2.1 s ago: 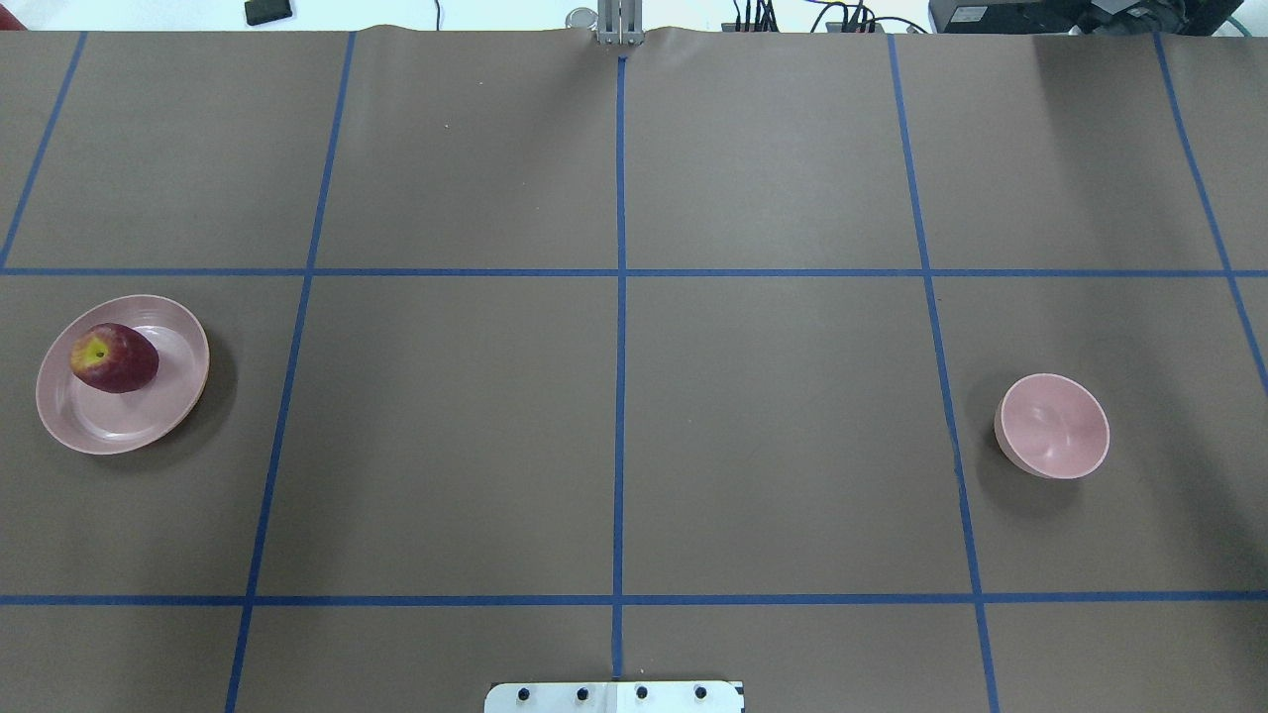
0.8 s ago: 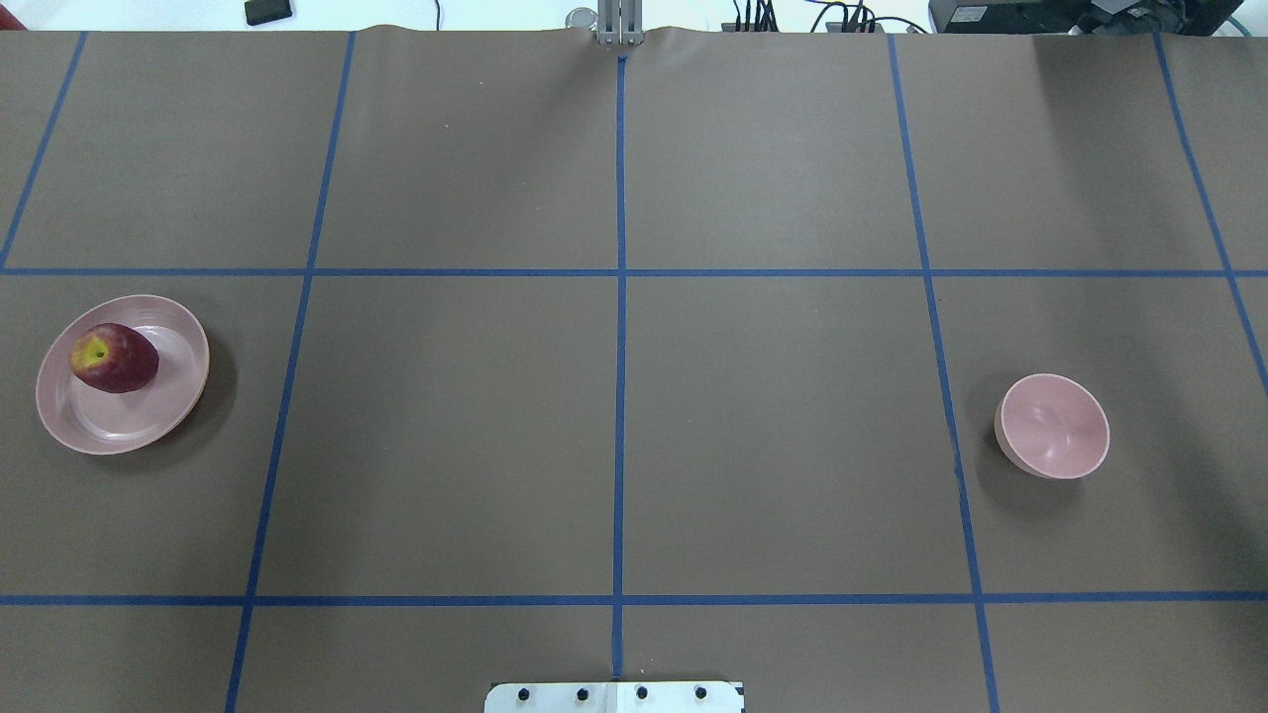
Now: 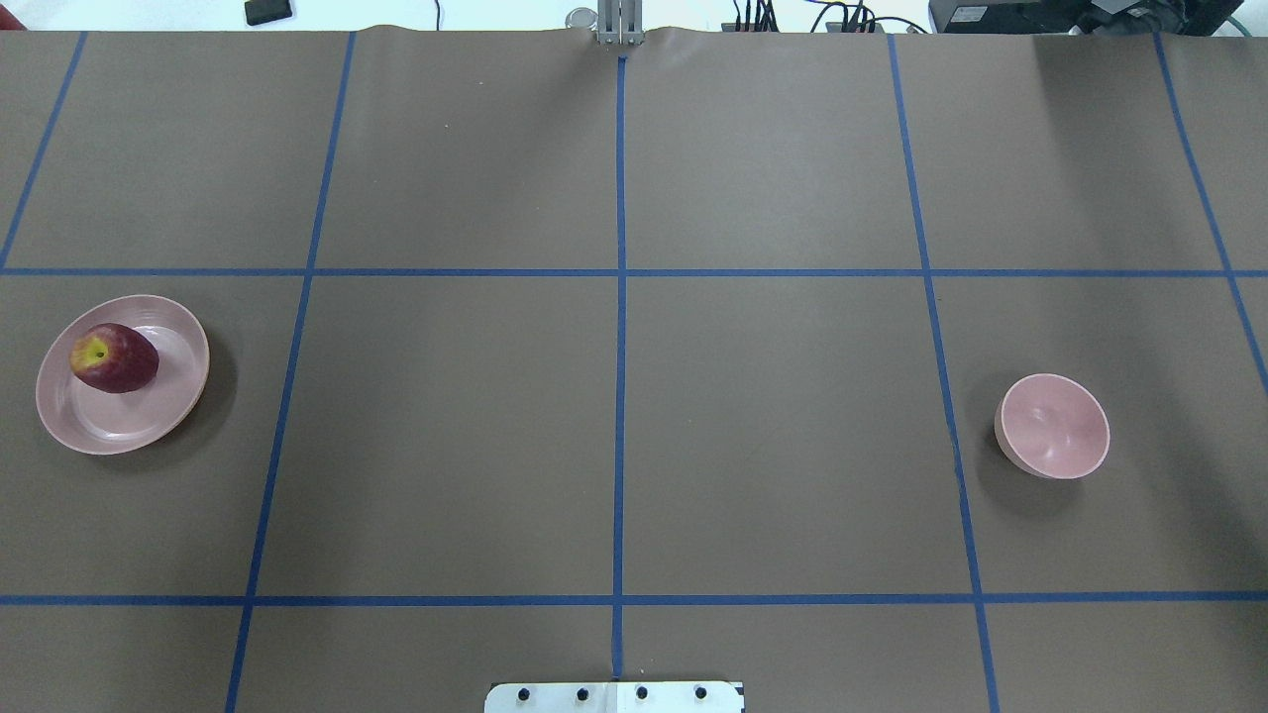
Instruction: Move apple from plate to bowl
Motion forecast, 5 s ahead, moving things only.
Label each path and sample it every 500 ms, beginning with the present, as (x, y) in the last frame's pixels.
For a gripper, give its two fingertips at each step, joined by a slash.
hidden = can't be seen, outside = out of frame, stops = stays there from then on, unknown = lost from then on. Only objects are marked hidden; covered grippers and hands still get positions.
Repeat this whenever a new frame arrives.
small pink bowl: (1052, 426) (1052, 426) (1052, 426) (1052, 426) (1052, 426) (1052, 426) (1051, 426) (1049, 426) (1040, 413) (944, 373) (786, 318)
robot's right gripper: outside outside outside outside outside (1213, 342)/outside (1090, 385)/(1148, 376) (1066, 409)/(1114, 400) (1082, 405)/(1085, 404) (1030, 370)/(1033, 370) (804, 318)/(807, 318)

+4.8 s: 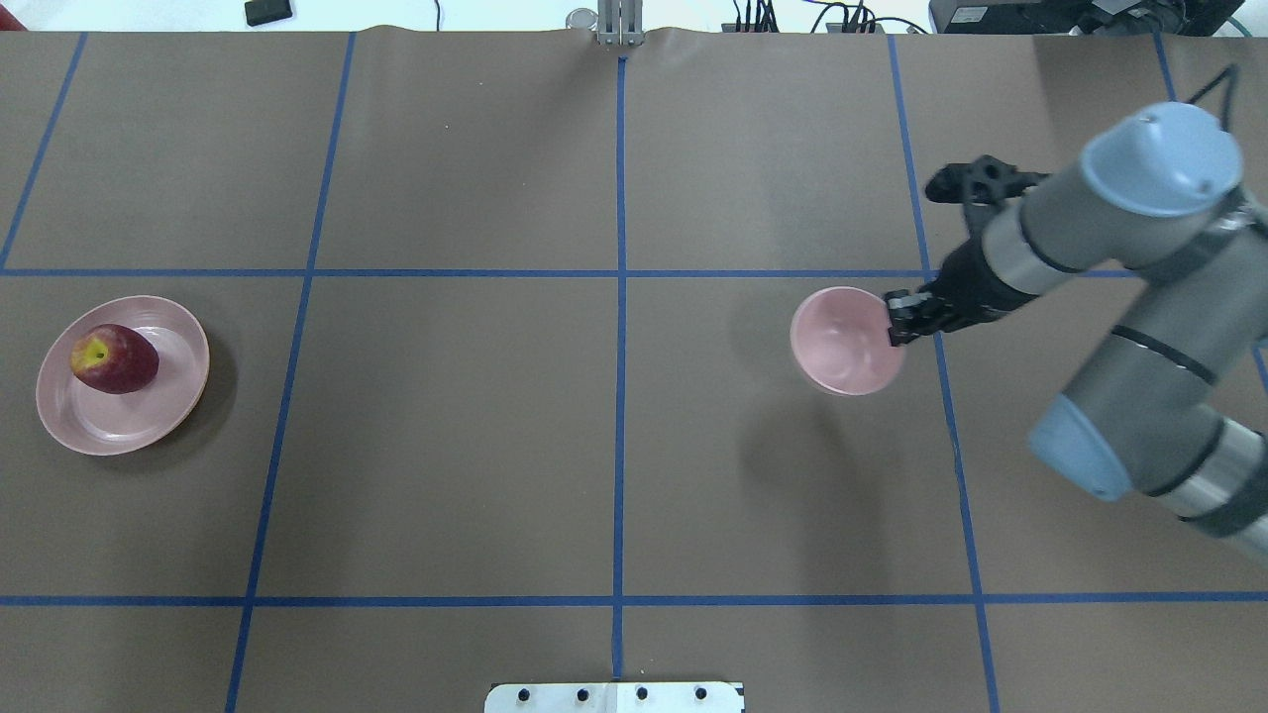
small pink bowl: (848, 341) (695, 286) (628, 276) (624, 288) stops
robot's left gripper: outside outside outside outside outside outside/(33, 317) outside/(67, 321) (26, 328)/(103, 328) (45, 332)/(121, 332) (54, 342)/(130, 344) (66, 350)/(139, 353)
robot's right gripper: (898, 338)/(901, 338) (715, 279)/(719, 279) (672, 279)/(675, 279) (670, 288)/(675, 288) (646, 271)/(689, 275) (812, 248)/(888, 261) (895, 274)/(971, 287) (995, 288)/(1070, 301) (1098, 280)/(1174, 301) (1164, 322)/(1242, 345) (1169, 327)/(1248, 350)

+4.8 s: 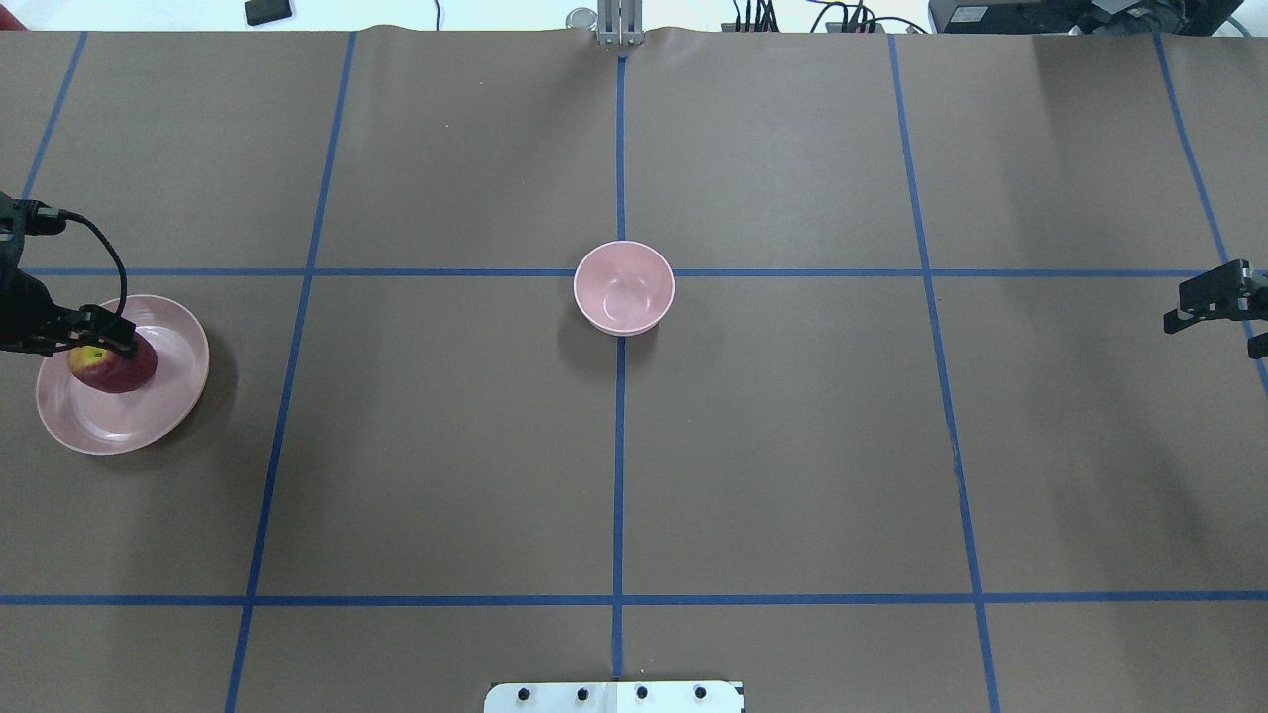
red apple: (115, 358) (114, 358) (114, 359) (150, 344) (253, 312) (419, 290) (586, 268) (626, 279) stops
robot's left gripper: (60, 348)/(134, 351) (75, 352)/(149, 354) (79, 354)/(151, 356) (99, 355)/(159, 356) (226, 303)/(293, 293) (461, 282)/(528, 264) (573, 258)/(636, 244) (594, 278)/(655, 268) stops
robot's right gripper: (1169, 326)/(1248, 349) (1169, 327)/(1248, 350) (1168, 328)/(1247, 352) (1166, 326)/(1244, 350) (1164, 325)/(1242, 349) (1171, 328)/(1249, 351) (1202, 337)/outside (1222, 347)/outside (1232, 350)/outside stops

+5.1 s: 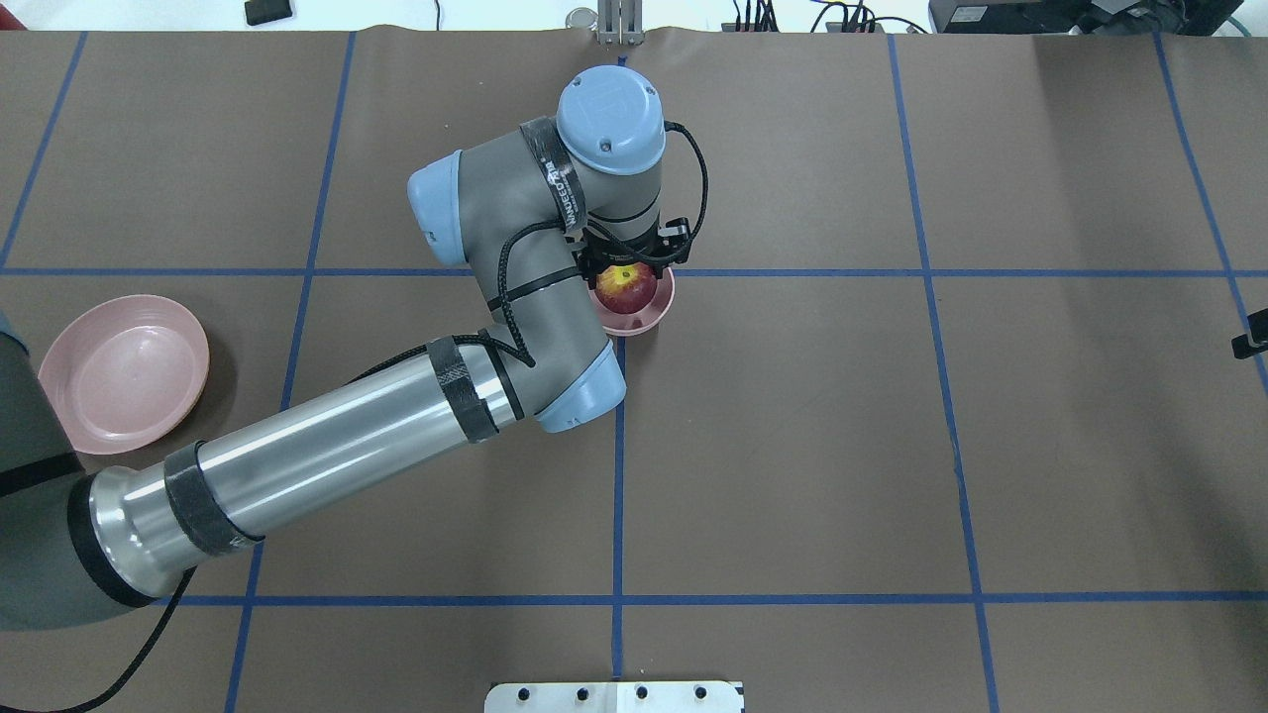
robot's left gripper: (593, 281)/(653, 272) (590, 280)/(658, 270) (546, 282)/(622, 270) (389, 282)/(471, 284) (128, 267)/(211, 288) outside/(3, 320) outside outside outside outside outside
robot's right gripper: (1240, 351)/outside (1239, 349)/outside (1239, 346)/outside (1266, 329)/outside outside outside outside outside outside stops

